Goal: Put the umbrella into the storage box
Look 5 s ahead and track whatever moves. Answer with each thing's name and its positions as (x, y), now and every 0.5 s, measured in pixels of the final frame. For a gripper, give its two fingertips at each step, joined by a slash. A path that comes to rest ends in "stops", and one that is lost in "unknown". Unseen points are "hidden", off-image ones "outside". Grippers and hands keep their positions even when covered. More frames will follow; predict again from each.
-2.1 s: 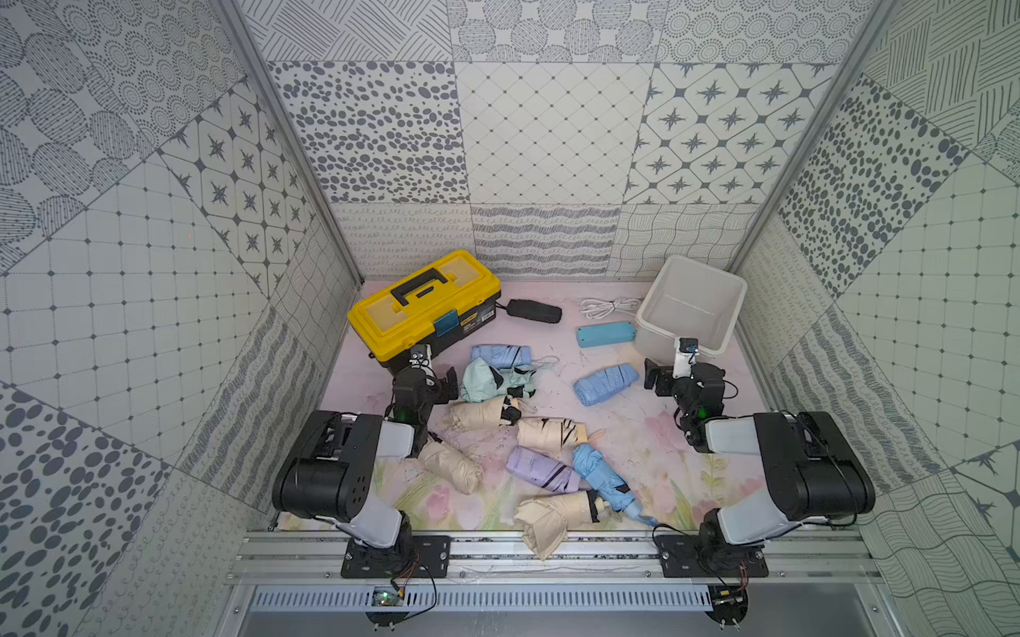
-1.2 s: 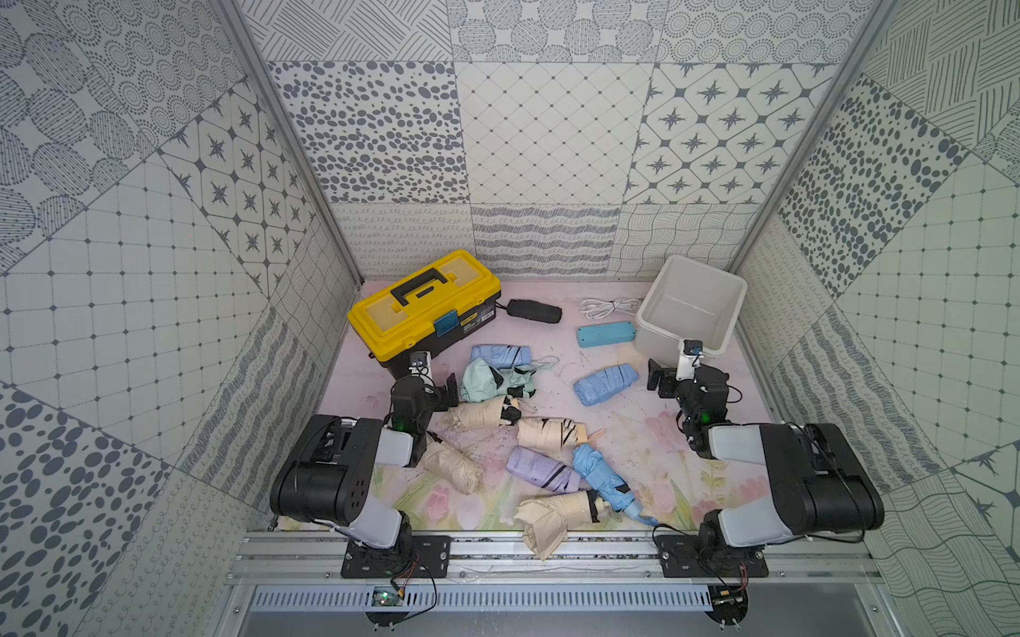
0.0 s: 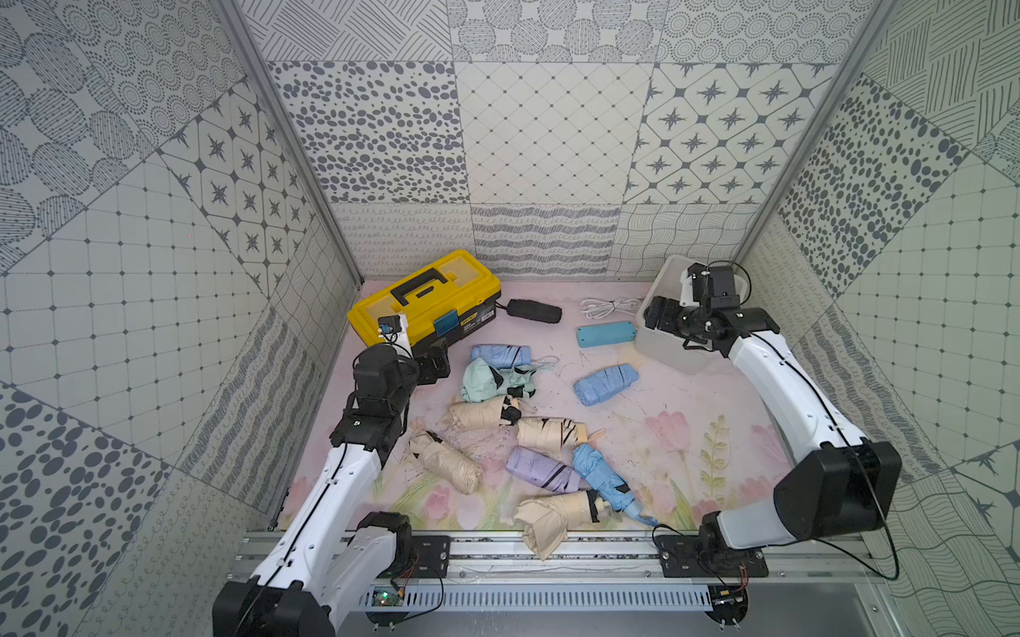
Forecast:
white plastic storage box: (690, 311) (690, 311) (690, 311) (690, 311) (690, 312) (690, 319) (691, 329) (688, 336) stops
left gripper: (387, 347)/(441, 342) (419, 347)/(467, 346) (451, 347)/(493, 349) (481, 348)/(517, 354) (500, 358)/(531, 366) (503, 357)/(533, 365) (524, 359)/(552, 370) (568, 379)/(589, 398) (589, 379)/(605, 404) (594, 378)/(610, 402) (589, 380)/(601, 400)
right gripper: (649, 307)/(677, 304) (649, 300)/(674, 300) (649, 293)/(671, 296) (649, 292)/(667, 298) (650, 333)/(660, 339) (650, 330)/(660, 337) (636, 331)/(647, 337) stops

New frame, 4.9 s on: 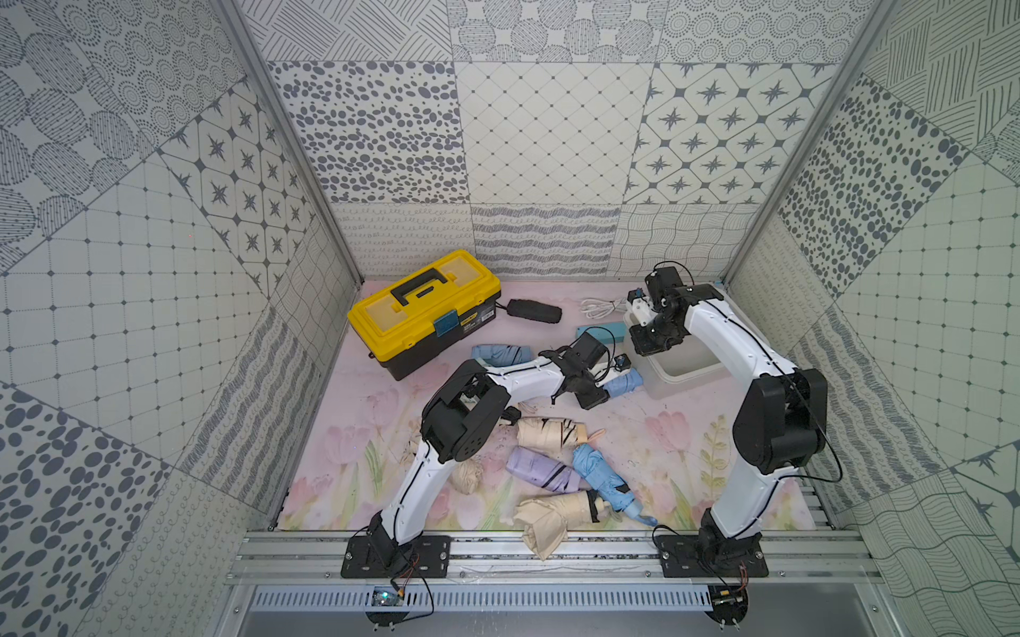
white plastic storage box: (688, 339) (687, 339) (666, 347) (647, 352) stops
compact blue folded umbrella: (612, 387) (586, 390) (547, 373) (516, 363) (529, 356) (564, 346) (588, 338) (600, 334) (619, 336) (632, 342) (633, 345)
left gripper: (594, 379)/(607, 400) (566, 382)/(577, 403) (524, 376)/(539, 395) (499, 379)/(523, 387) (513, 373)/(539, 379) (548, 362)/(574, 367) (570, 353)/(595, 362) (574, 346)/(600, 354) (575, 344)/(601, 348) (580, 331)/(595, 341) (579, 339)/(589, 346)
right gripper: (630, 333)/(641, 339) (628, 333)/(639, 339) (606, 339)/(617, 344) (582, 339)/(593, 344) (570, 343)/(592, 339) (584, 347)/(610, 336) (582, 343)/(608, 332) (588, 338)/(612, 328) (605, 335)/(628, 325) (616, 342)/(640, 334) (617, 345)/(641, 337)

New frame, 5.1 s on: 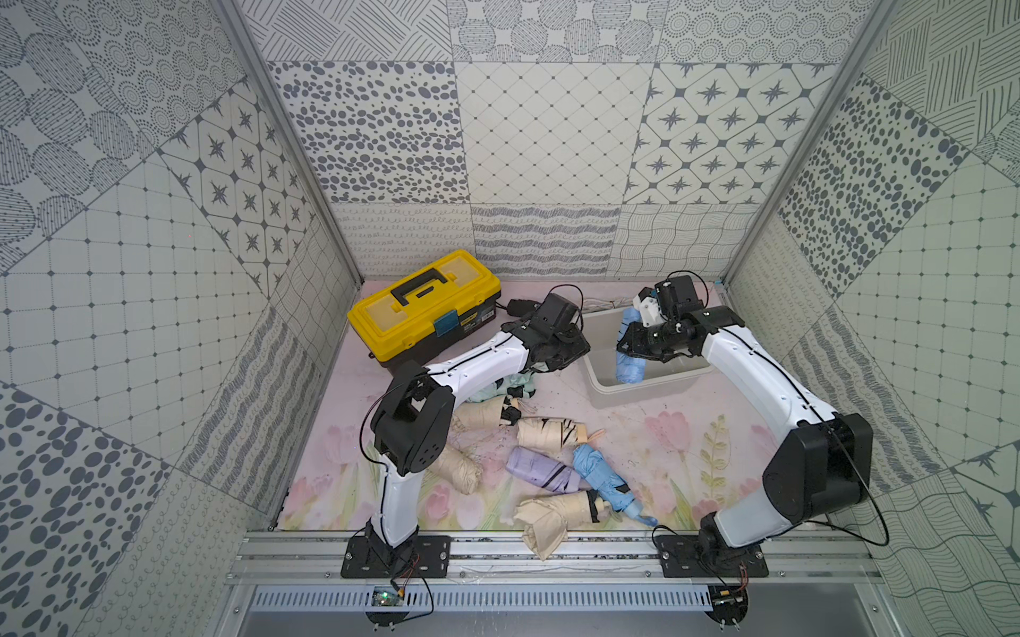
compact blue folded umbrella: (633, 346) (618, 351) (604, 361) (600, 369) (597, 372) stops
left gripper: (579, 341)/(588, 347) (579, 342)/(588, 348) (577, 347)/(586, 353) (577, 350)/(586, 355) (565, 354)/(578, 359) (549, 358)/(566, 364) (534, 362)/(555, 369) (528, 401)/(548, 412) (549, 482)/(561, 512) (552, 504)/(563, 532) (552, 508)/(565, 532)
right gripper: (617, 346)/(641, 338) (604, 352)/(627, 344) (590, 364)/(614, 357) (589, 375)/(611, 369) (586, 390)/(610, 382) (583, 405)/(610, 396) (581, 421)/(610, 410) (594, 446)/(621, 436) (621, 422)/(647, 416) (630, 431)/(656, 423) (633, 433)/(660, 425)

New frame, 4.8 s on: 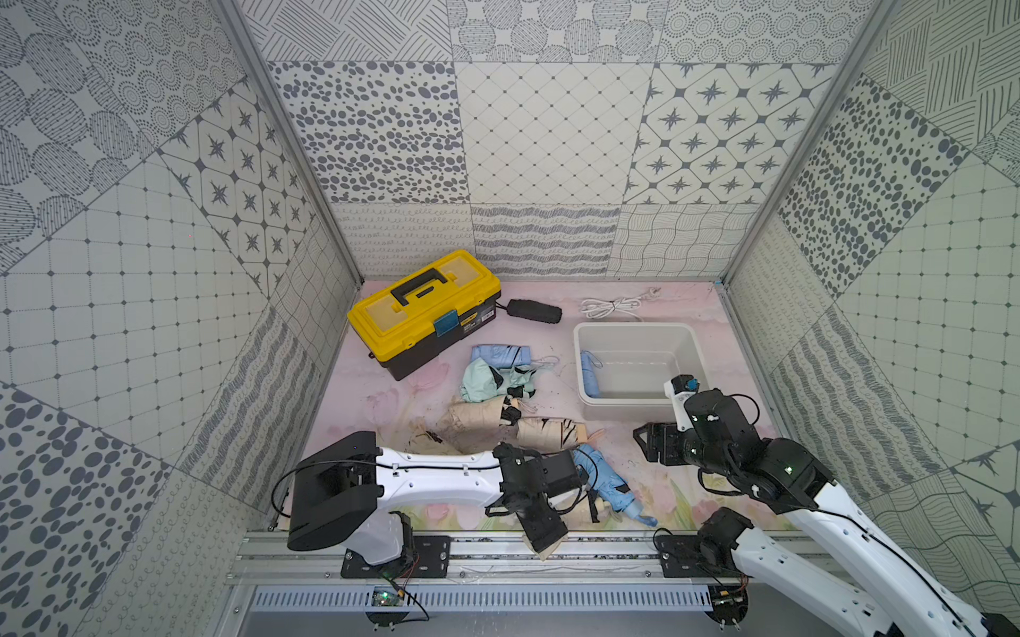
beige folded umbrella: (559, 516) (561, 518) (560, 502) (558, 454) (569, 408) (588, 385) (603, 372) (610, 368) (618, 358) (628, 361) (631, 366)
left gripper: (553, 508)/(566, 533) (551, 507)/(562, 528) (542, 496)/(553, 517) (541, 458)/(554, 474) (561, 421)/(572, 430) (578, 399)/(591, 407) (593, 387)/(606, 395) (599, 382)/(612, 389) (596, 370)/(615, 378) (586, 358)/(603, 370) (575, 371)/(585, 379)
right gripper: (633, 433)/(660, 425) (633, 434)/(660, 426) (634, 439)/(661, 431) (621, 435)/(649, 428) (588, 413)/(615, 405) (586, 378)/(611, 370) (601, 358)/(624, 352) (595, 352)/(617, 346) (600, 342)/(621, 336) (613, 349)/(633, 341) (614, 361)/(635, 351)

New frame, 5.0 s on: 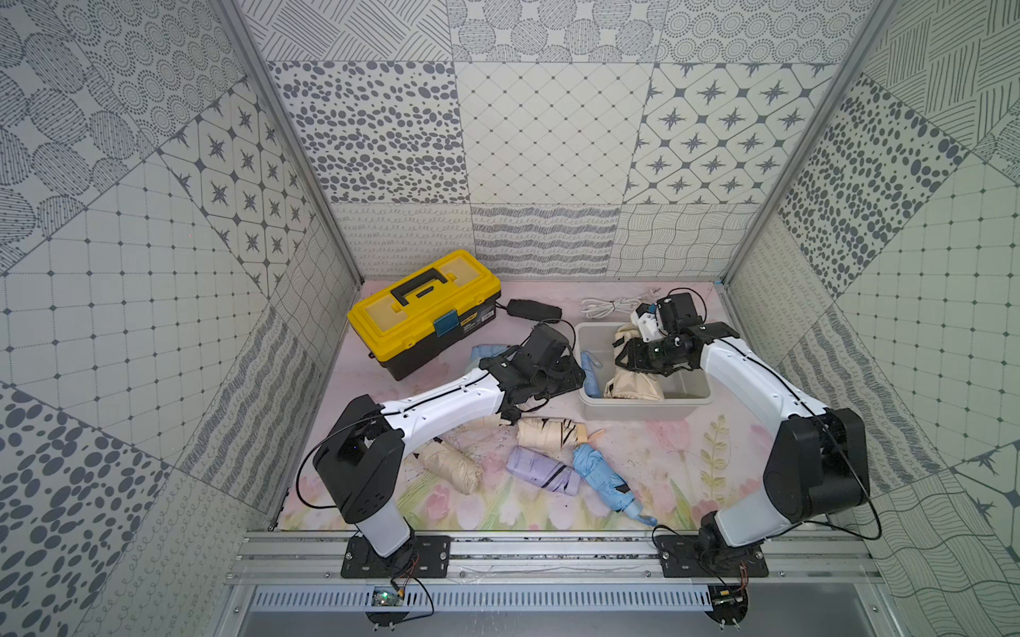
beige folded umbrella: (631, 366) (622, 369) (618, 376) stops
left gripper: (575, 371)/(585, 379) (575, 373)/(585, 379) (575, 373)/(585, 379) (575, 373)/(585, 379) (575, 370)/(586, 378) (574, 352)/(588, 364) (555, 360)/(569, 374) (547, 436)/(557, 456) (537, 457)/(541, 485) (534, 470)/(532, 501) (539, 463)/(527, 498)
right gripper: (615, 360)/(636, 350) (602, 369)/(625, 360) (601, 377)/(622, 368) (607, 379)/(624, 369) (607, 379)/(624, 368) (615, 362)/(635, 351) (626, 356)/(651, 350) (621, 390)/(648, 379) (609, 423)/(635, 402) (630, 409)/(661, 393) (637, 407)/(669, 394)

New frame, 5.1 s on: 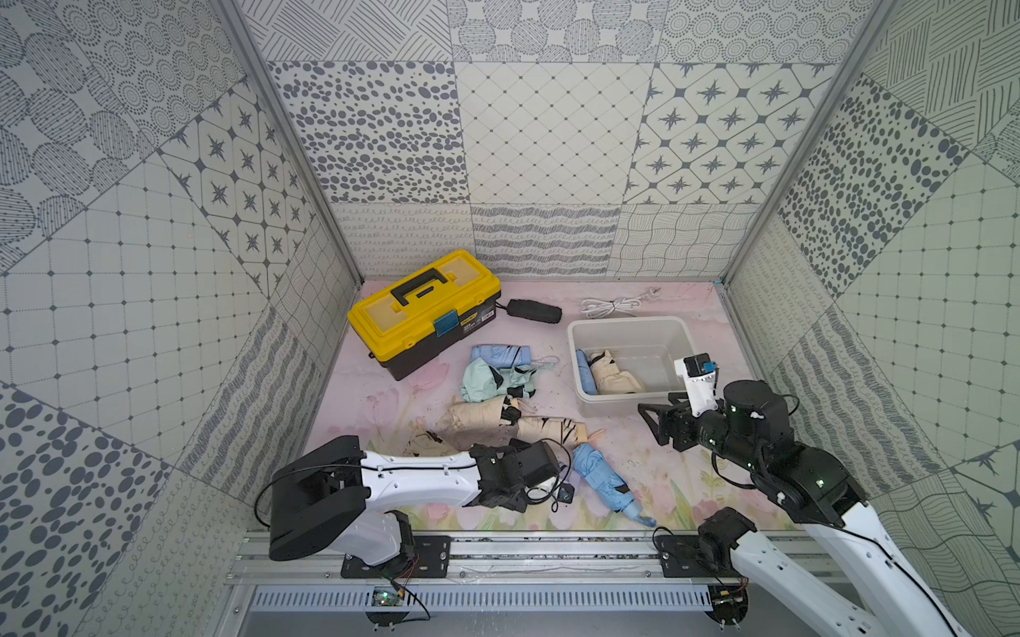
lavender folded umbrella: (543, 470) (547, 468) (545, 466) (542, 460) (545, 439) (564, 426) (588, 416) (599, 410) (600, 405) (610, 382) (630, 352)
left gripper: (540, 460)/(526, 497) (540, 455)/(531, 487) (536, 455)/(529, 484) (529, 451)/(526, 479) (524, 440)/(531, 464) (548, 432)/(565, 444) (578, 423)/(595, 431) (593, 418)/(606, 426) (593, 414)/(606, 421) (585, 392)/(603, 401) (580, 367)/(601, 375)
right gripper: (637, 408)/(669, 395) (636, 406)/(668, 393) (637, 406)/(669, 394) (641, 409)/(673, 397) (631, 415)/(660, 404) (606, 422)/(627, 410) (595, 413)/(610, 399) (596, 407)/(615, 395) (592, 398)/(610, 390) (599, 375)/(618, 367) (616, 344)/(637, 336)

